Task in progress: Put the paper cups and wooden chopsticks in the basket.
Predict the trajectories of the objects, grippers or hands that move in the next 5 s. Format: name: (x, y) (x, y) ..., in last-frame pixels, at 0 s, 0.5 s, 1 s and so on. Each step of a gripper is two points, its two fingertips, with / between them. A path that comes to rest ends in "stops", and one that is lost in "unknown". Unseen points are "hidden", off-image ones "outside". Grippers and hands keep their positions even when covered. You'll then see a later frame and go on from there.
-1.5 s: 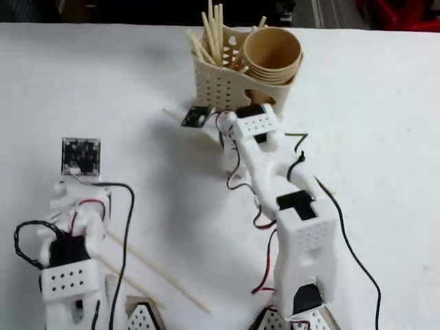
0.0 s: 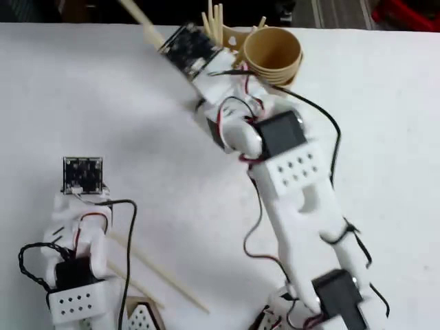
wooden chopstick: (162, 43) (198, 32) (222, 32) (227, 45) (228, 55) (224, 59) (221, 62) (221, 58) (221, 56) (219, 61) (218, 61)
wooden chopstick: (182, 67) (208, 52) (223, 47) (219, 57) (217, 64) (216, 64) (216, 65) (216, 61) (216, 59) (214, 64) (214, 64)
right gripper: (197, 84)/(203, 79) (208, 48)/(216, 45) (216, 28)/(227, 25) (221, 32)/(239, 28) (238, 51)/(260, 45) (274, 91)/(295, 80) (302, 122)/(321, 108) (310, 126)/(326, 114) (307, 120)/(322, 109) (307, 119)/(322, 110) (309, 117)/(327, 112)

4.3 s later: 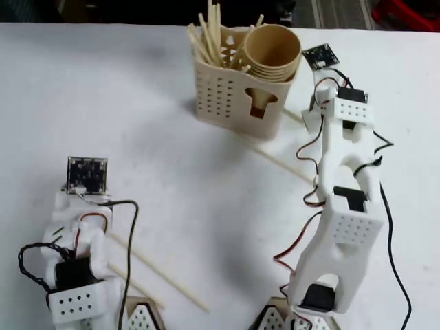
beige perforated basket: (244, 82) (243, 82) (243, 82) (243, 82) (243, 82) (243, 82) (242, 82) (235, 90) stops
stack of brown paper cups: (271, 59) (271, 59) (271, 59) (271, 59) (271, 59) (271, 59) (269, 59) (257, 68) (254, 71) stops
wooden chopstick: (268, 101) (268, 101) (268, 101) (268, 101) (274, 105) (286, 123) (292, 150) (291, 152) (295, 151) (308, 154) (315, 165)
right gripper: (306, 120)/(321, 110) (308, 118)/(324, 110) (311, 115)/(331, 114) (294, 120)/(313, 121) (289, 118)/(305, 121) (289, 127)/(300, 127) (289, 146)/(297, 144) (286, 150)/(294, 148) (291, 153)/(299, 151) (317, 175)/(325, 171) (332, 186)/(341, 179)

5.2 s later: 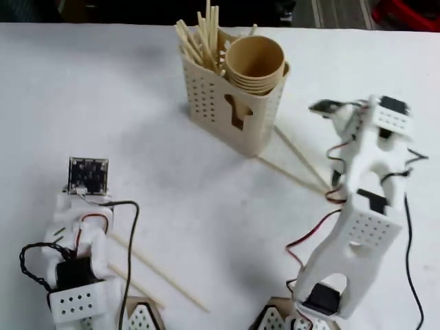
beige perforated basket: (233, 91) (223, 79) (225, 81) (226, 81) (226, 81) (226, 81) (226, 81) (229, 78) stops
stack of brown paper cups: (254, 71) (241, 51) (246, 58) (248, 60) (248, 60) (248, 60) (248, 60) (253, 56) stops
wooden chopstick: (214, 68) (200, 55) (203, 57) stops
wooden chopstick: (206, 67) (194, 56) (196, 60) (197, 61) stops
wooden chopstick: (281, 171) (283, 170) (282, 170) (281, 171) (281, 171) (281, 171) (281, 171) (291, 172) (282, 199) (266, 157) (214, 75)
wooden chopstick: (316, 173) (313, 171) (313, 175) (311, 178) (311, 178) (311, 178) (310, 175) (307, 172) (283, 195) (270, 156) (218, 78)
right gripper: (333, 186)/(343, 177) (294, 153)/(307, 143) (300, 163)/(311, 155) (309, 176)/(321, 166) (304, 179)/(317, 168) (299, 183)/(312, 170) (293, 179)/(305, 166) (296, 174)/(301, 167) (297, 204)/(301, 197) (277, 167)/(281, 161) (232, 98)/(238, 93)

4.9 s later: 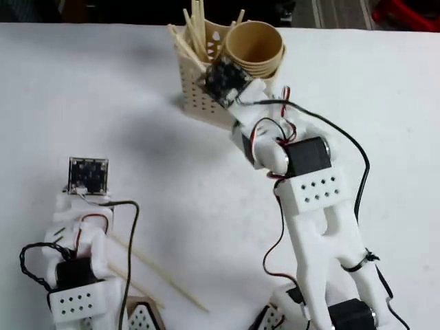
wooden chopstick: (214, 78) (213, 60) (211, 42) (205, 52) (203, 58) stops
wooden chopstick: (219, 81) (216, 64) (213, 46) (203, 56) (199, 63) stops
wooden chopstick: (113, 267) (113, 267) (113, 267) (113, 267) (113, 267) (113, 267) (113, 267) (113, 267) (113, 267) (112, 260) (95, 232)
left gripper: (87, 196)/(104, 194) (87, 196)/(104, 194) (87, 196)/(104, 194) (85, 196)/(102, 194) (65, 199)/(91, 199) (36, 200)/(74, 205) (33, 212)/(76, 213) (56, 237)/(82, 230) (74, 242)/(87, 238) (81, 217)/(89, 212) (78, 183)/(87, 180)
right gripper: (235, 105)/(241, 100) (219, 68)/(226, 64) (203, 31)/(211, 29) (203, 50)/(221, 42) (195, 130)/(216, 116) (192, 194)/(209, 180) (204, 224)/(220, 209) (219, 228)/(234, 216) stops

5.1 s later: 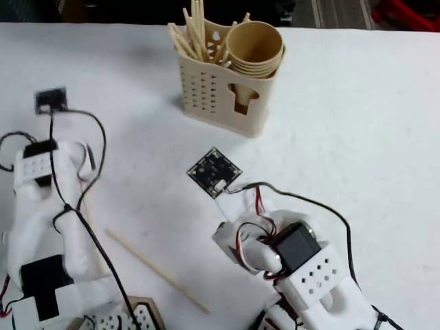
wooden chopstick: (92, 227) (82, 221) (69, 195) (71, 150) (115, 79) (188, 50) (213, 61) (215, 73) stops
wooden chopstick: (157, 271) (157, 271) (157, 271) (157, 271) (157, 271) (157, 271) (157, 271) (157, 271) (157, 271) (159, 268) (162, 261)
left gripper: (78, 177)/(86, 174) (71, 175)/(80, 173) (57, 145)/(65, 143) (57, 94)/(65, 93) (135, 45)/(144, 47) (198, 26)/(209, 29) (180, 21)/(201, 25) (73, 20)/(107, 23) (17, 29)/(54, 27) (17, 32)/(54, 31) (17, 38)/(54, 36)
right gripper: (219, 228)/(234, 216) (219, 228)/(234, 216) (219, 228)/(234, 216) (219, 228)/(234, 216) (223, 204)/(245, 197) (223, 194)/(246, 190) (219, 198)/(242, 191) (191, 233)/(210, 220) (153, 273)/(166, 257) (147, 270)/(158, 259) (153, 260)/(160, 253)

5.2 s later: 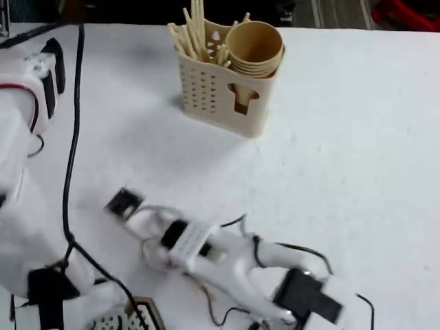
wooden chopstick: (164, 258) (182, 218) (189, 196) (196, 182) (200, 178) (202, 178) (205, 167) (214, 117) (219, 49) (219, 7) (214, 14)
left gripper: (17, 40)/(54, 39) (9, 75)/(48, 75) (28, 125)/(63, 123) (61, 161)/(89, 158) (86, 176)/(108, 173) (105, 196)/(123, 196) (120, 220)/(137, 223) stops
right gripper: (155, 256)/(161, 251) (176, 217)/(182, 213) (184, 197)/(191, 194) (192, 185)/(199, 183) (196, 181)/(203, 179) (198, 180)/(205, 178) (202, 170)/(209, 169) (210, 124)/(217, 124) (212, 59)/(221, 58) (214, 8)/(223, 7) (210, 13)/(219, 12)

